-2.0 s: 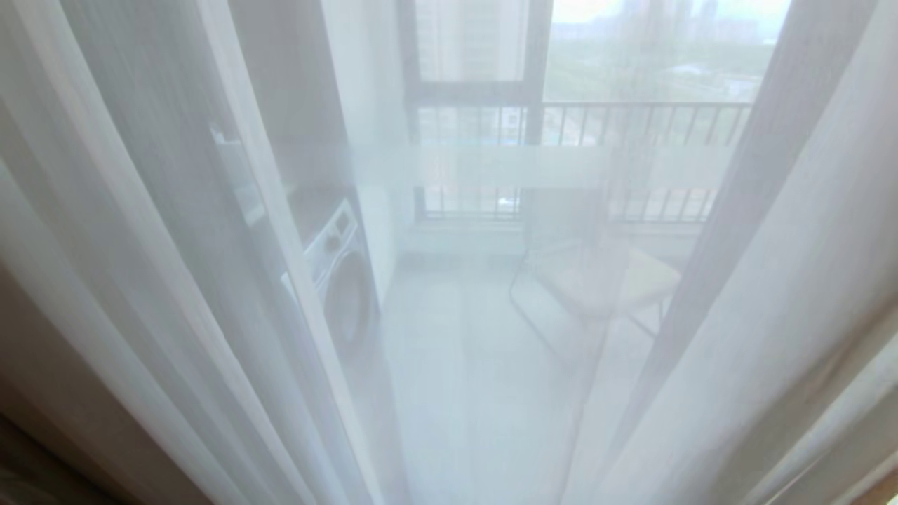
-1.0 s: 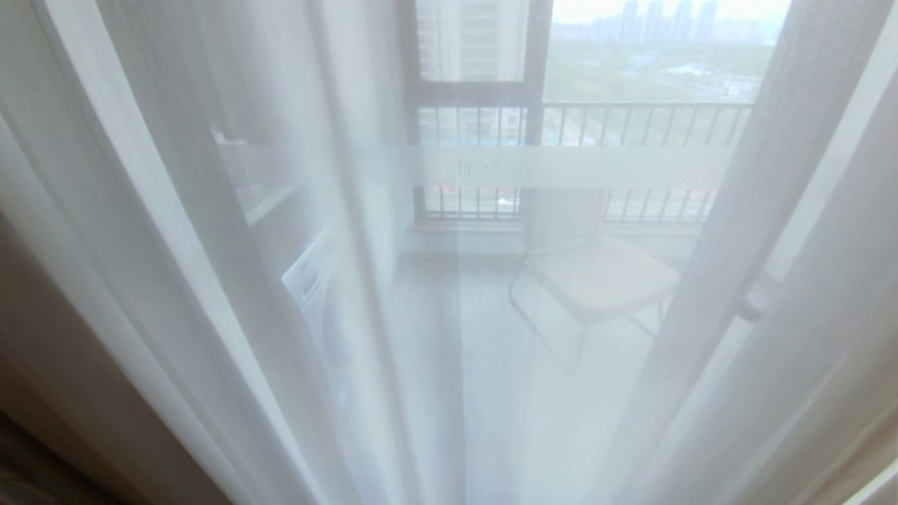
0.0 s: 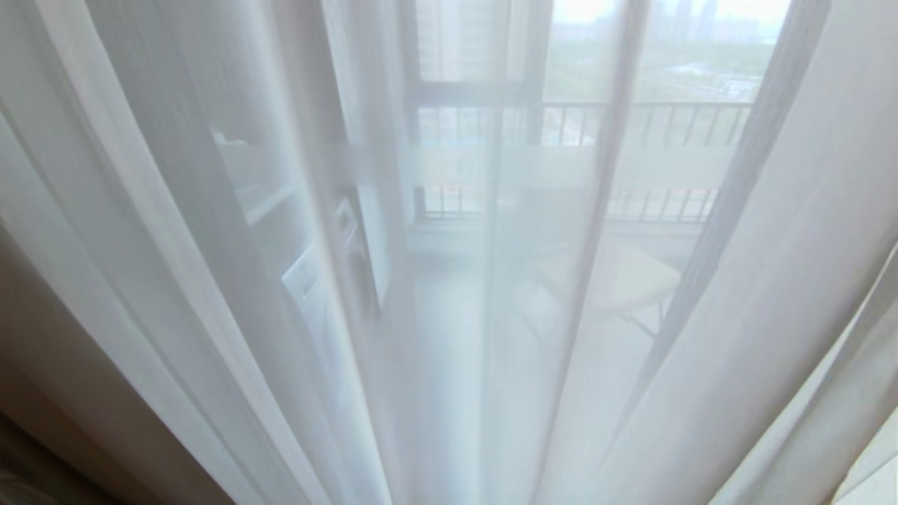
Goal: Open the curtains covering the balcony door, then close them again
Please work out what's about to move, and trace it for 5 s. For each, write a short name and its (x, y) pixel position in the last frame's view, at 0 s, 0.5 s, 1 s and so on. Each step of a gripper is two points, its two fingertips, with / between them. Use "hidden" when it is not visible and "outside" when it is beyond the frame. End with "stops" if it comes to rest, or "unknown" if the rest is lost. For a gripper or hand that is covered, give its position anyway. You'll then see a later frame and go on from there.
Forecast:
brown blackout curtain: (70, 401) (64, 415) (62, 420) (62, 421) (63, 417) (65, 415) stops
brown blackout curtain: (828, 407) (802, 313) (790, 289) (789, 291) (794, 299) (796, 299) (792, 289) (789, 280) stops
white sheer curtain: (452, 236) (431, 231) (422, 230) stops

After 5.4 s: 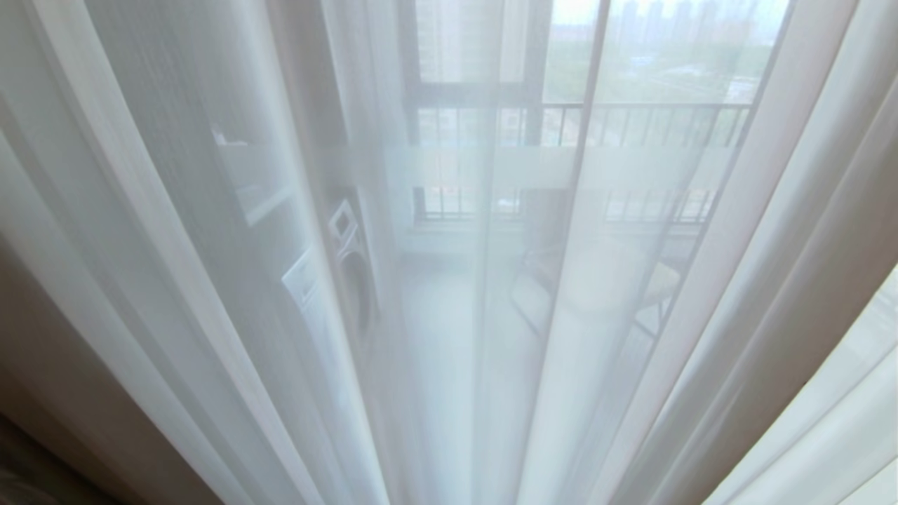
brown blackout curtain: (67, 408) (67, 408) (67, 408) (68, 406) (77, 380) (95, 333) (112, 304) (119, 295) stops
brown blackout curtain: (787, 275) (787, 275) (786, 272) (787, 278) (811, 361) (831, 426) (849, 453) (856, 460) stops
white sheer curtain: (421, 230) (421, 230) (421, 230) (423, 230) (453, 228) (508, 230) (543, 234) (556, 236) stops

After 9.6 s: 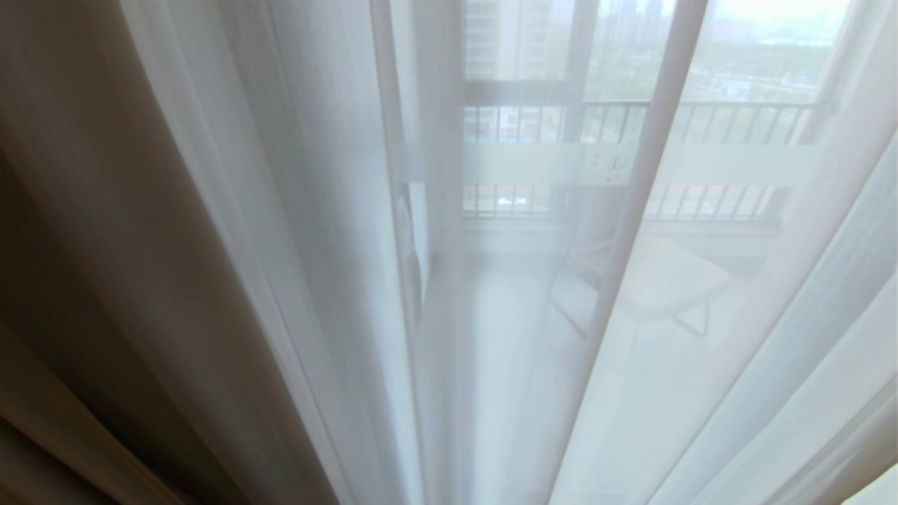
brown blackout curtain: (119, 295) (119, 295) (119, 295) (119, 295) (119, 295) (117, 303) (112, 315) (116, 312) (135, 291) (150, 280) (155, 280)

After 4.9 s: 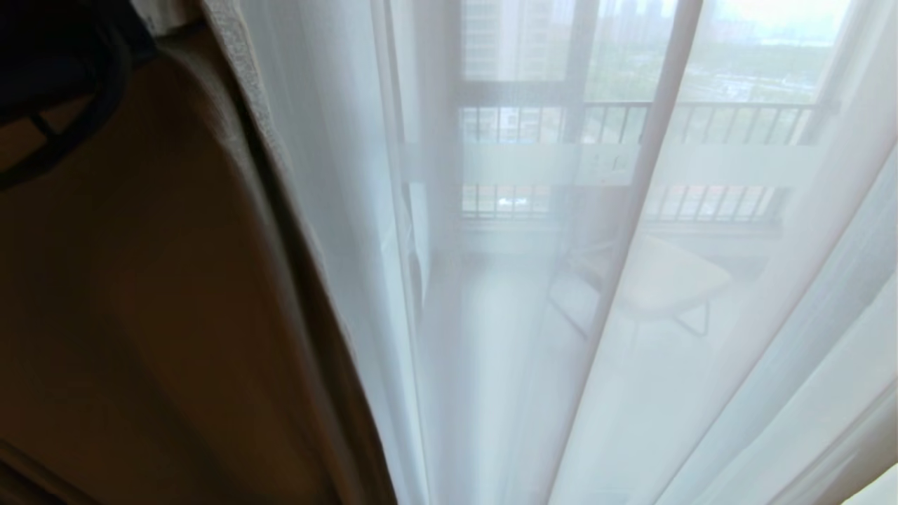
brown blackout curtain: (157, 279) (149, 284) (131, 292) (113, 299) (116, 300) (131, 294) (206, 269) (280, 245) (334, 241) (398, 239) (436, 247)
left gripper: (202, 11)/(195, 3) (173, 27)/(166, 17) (124, 59)/(117, 49) (95, 62)/(88, 52) (101, 64)/(94, 55) (59, 67)/(52, 59) outside outside outside outside outside

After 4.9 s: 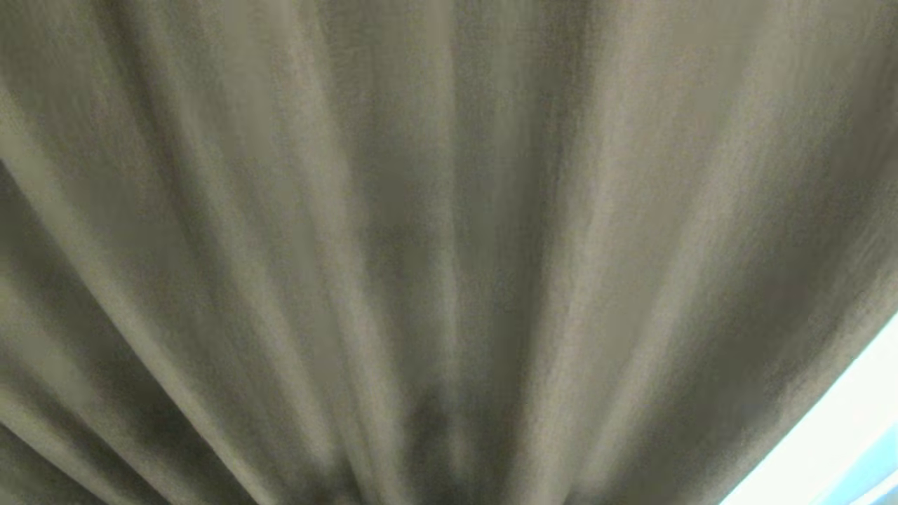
brown blackout curtain: (435, 247) (444, 250) (450, 252) (456, 252) (467, 252) (458, 252) (444, 252) (436, 251) (429, 247) (406, 240) (347, 241)
brown blackout curtain: (856, 460) (870, 476) hidden hidden hidden hidden hidden hidden (845, 446) (823, 390) (779, 311)

